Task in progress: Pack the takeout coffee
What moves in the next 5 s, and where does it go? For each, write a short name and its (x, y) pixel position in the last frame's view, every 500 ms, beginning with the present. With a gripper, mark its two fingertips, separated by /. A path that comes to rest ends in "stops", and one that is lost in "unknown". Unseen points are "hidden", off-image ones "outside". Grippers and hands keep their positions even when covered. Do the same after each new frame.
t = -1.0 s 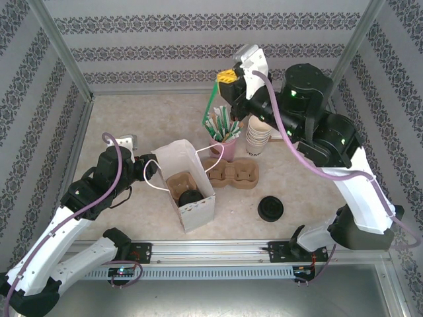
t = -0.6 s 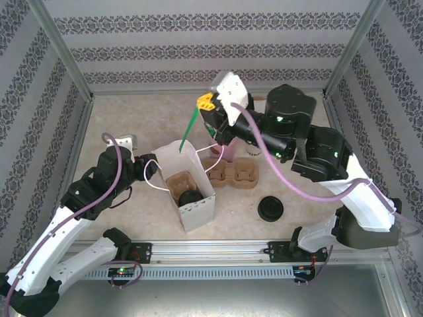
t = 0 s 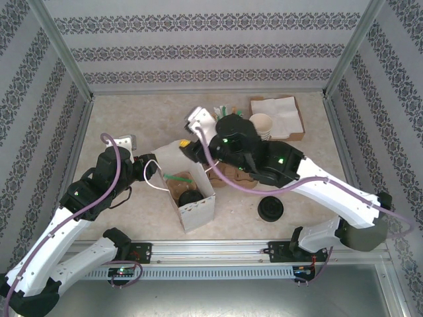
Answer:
green wrapped straw: (178, 178) (179, 192) stops
white paper napkin: (277, 118) (277, 118) (277, 118) (277, 118) (282, 106) (289, 92) (269, 91) (210, 109) (172, 134) (173, 149) (177, 163)
robot's right gripper: (183, 141)/(195, 127) (292, 86)/(306, 88) (281, 105)/(292, 108) (280, 106)/(290, 109) (276, 114)/(280, 115) (283, 102)/(283, 102) (296, 67)/(296, 67) (220, 102)/(220, 102) (177, 142)/(177, 141) (179, 161)/(179, 160) (175, 172)/(175, 171)

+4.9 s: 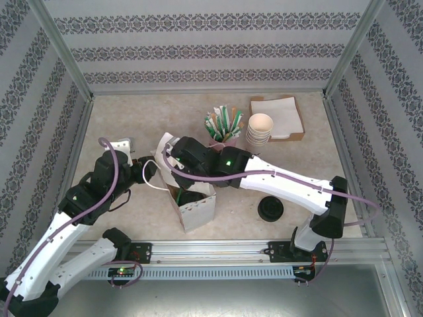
white paper napkin: (176, 161) (180, 171) (183, 177) (178, 172) stops
robot's left gripper: (142, 161)/(154, 159) (139, 160)/(151, 159) (137, 162)/(149, 160) (130, 159)/(146, 157) (107, 149)/(133, 147) (95, 128)/(127, 121) (92, 140)/(115, 126) (106, 161)/(128, 152) (114, 152)/(136, 148) (121, 153)/(143, 151) (119, 151)/(142, 148)
robot's right gripper: (177, 171)/(177, 171) (178, 175)/(178, 175) (175, 180)/(177, 178) (169, 163)/(181, 154) (179, 146)/(192, 137) (240, 124)/(260, 119) (306, 128)/(325, 135) (291, 157)/(312, 162) (284, 150)/(306, 152) (272, 148)/(293, 146) (275, 145)/(298, 146)

